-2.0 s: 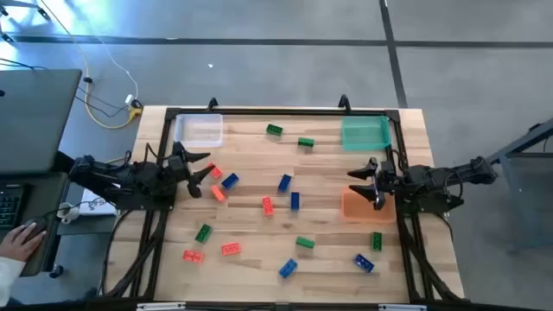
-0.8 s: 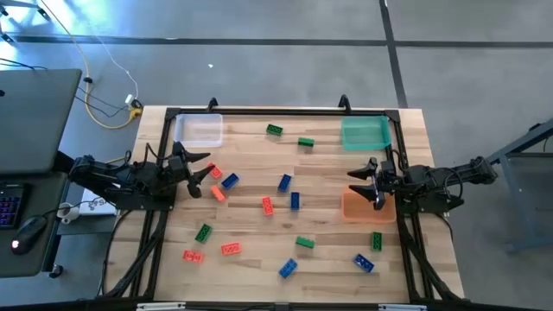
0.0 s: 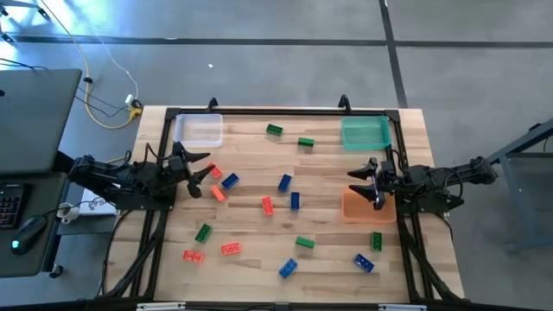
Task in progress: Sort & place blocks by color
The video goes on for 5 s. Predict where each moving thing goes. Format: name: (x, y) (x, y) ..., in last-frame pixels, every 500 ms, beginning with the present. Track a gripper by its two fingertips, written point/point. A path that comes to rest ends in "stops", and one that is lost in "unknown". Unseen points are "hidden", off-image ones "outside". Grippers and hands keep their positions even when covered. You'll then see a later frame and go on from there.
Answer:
robot's right gripper: (348, 186)/(347, 174) (348, 186)/(347, 174) (348, 186)/(347, 174) (348, 186)/(347, 174) (348, 186)/(347, 174) (348, 186)/(347, 174) (348, 186)/(347, 174) (349, 183)/(347, 173) (365, 152)/(362, 147) (384, 131)/(382, 125) (370, 123)/(377, 115)

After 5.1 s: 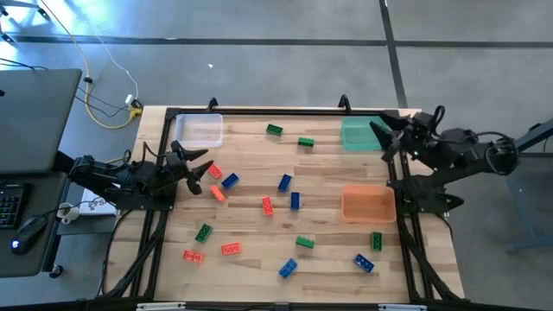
green block: (306, 143) (306, 143) (306, 143) (306, 143) (306, 143) (306, 143) (306, 143) (306, 143) (306, 143) (307, 136) (323, 132)
robot's right gripper: (368, 122)/(376, 114) (357, 117)/(369, 105) (332, 128)/(339, 115) (317, 138)/(324, 127) (305, 142)/(308, 131) (301, 145)/(303, 133) (304, 146)/(306, 135) (304, 150)/(307, 139) (306, 147)/(307, 144) (307, 142)/(308, 139) (319, 133)/(320, 130)

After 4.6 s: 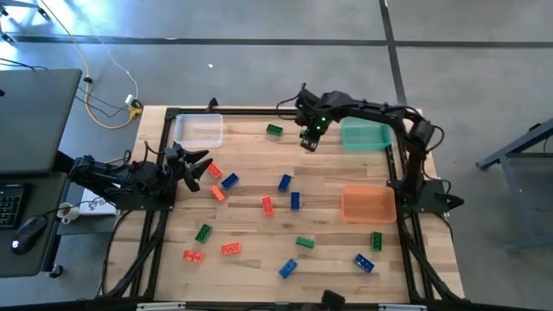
green block: (307, 135) (327, 132) (348, 128) hidden hidden hidden (362, 136) stops
robot's left gripper: (209, 152)/(213, 159) (209, 152)/(213, 159) (208, 151)/(212, 158) (208, 150)/(212, 157) (208, 150)/(212, 157) (207, 148)/(209, 153) (206, 147)/(208, 152) (206, 146)/(209, 153) (199, 136)/(204, 146) (209, 135)/(216, 146) (230, 158)/(236, 170)
robot's right gripper: (308, 139)/(309, 136) (326, 132)/(328, 129) (349, 133)/(352, 130) (354, 127)/(357, 126) (362, 130)/(365, 129) (361, 134)/(365, 133) (359, 134)/(363, 134) (354, 134)/(365, 133) (352, 124)/(362, 123) (348, 117)/(358, 115) (347, 116)/(357, 114)

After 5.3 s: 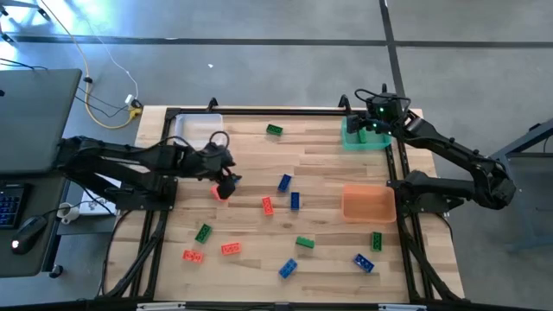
blue block: (230, 181) (230, 181) (230, 181) (230, 181) (229, 181) (229, 181) hidden hidden hidden hidden (208, 135)
robot's left gripper: (236, 165)/(241, 177) (234, 167)/(242, 176) (233, 169)/(241, 177) (229, 173)/(237, 181) (227, 176)/(234, 183) (232, 178)/(235, 182) (237, 155)/(240, 159) (219, 126)/(223, 129) (206, 121)/(211, 124) (207, 129)/(211, 132) (205, 128)/(212, 132)
robot's right gripper: (347, 116)/(356, 115) (346, 117)/(355, 115) (345, 119)/(355, 117) (345, 119)/(355, 118) (345, 119)/(354, 117) (342, 110)/(351, 107) (331, 123)/(339, 119) (326, 134)/(334, 129) (325, 138)/(334, 133) (321, 145)/(330, 140) (314, 155)/(323, 149)

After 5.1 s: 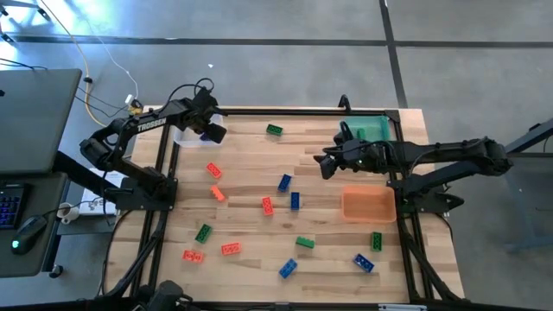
robot's left gripper: (205, 128)/(213, 133) (208, 128)/(216, 133) (219, 124)/(226, 131) (223, 141)/(228, 150) (224, 163)/(228, 172) (222, 191)/(224, 202) (217, 205)/(220, 216) (217, 206)/(221, 216) (220, 202)/(225, 212) stops
robot's right gripper: (314, 157)/(322, 151) (310, 165)/(316, 158) (303, 155)/(308, 147) (305, 155)/(311, 147) (303, 168)/(306, 158) (306, 185)/(309, 174) (302, 210)/(303, 199) (307, 226)/(307, 214) (308, 240)/(309, 227) (303, 246)/(304, 233) (304, 249)/(306, 236)

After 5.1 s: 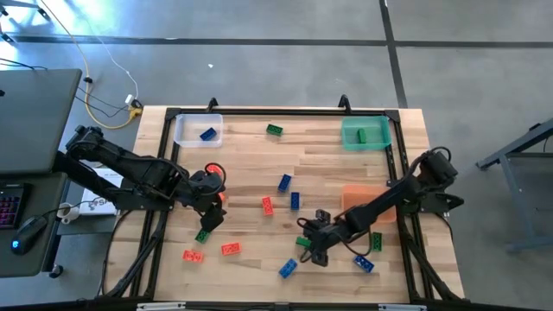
green block: (305, 243) (302, 231) (300, 220) (318, 176) (339, 138) hidden hidden hidden hidden (375, 139) (375, 139)
robot's left gripper: (221, 202)/(225, 213) (222, 202)/(225, 213) (226, 192)/(228, 204) (230, 170)/(234, 182) (232, 167)/(236, 178) (232, 179)/(236, 190) (229, 202)/(233, 212) (221, 224)/(223, 236) (222, 235)/(224, 248) (222, 242)/(226, 255) (223, 242)/(227, 255)
robot's right gripper: (305, 249)/(306, 237) (306, 245)/(306, 242) (299, 228)/(301, 225) (312, 172)/(314, 170) (346, 139)/(349, 138) (365, 129)/(368, 127) (364, 132)/(367, 131) (363, 135)/(369, 131) (361, 130)/(371, 123) (352, 108)/(362, 102) (352, 109)/(362, 103)

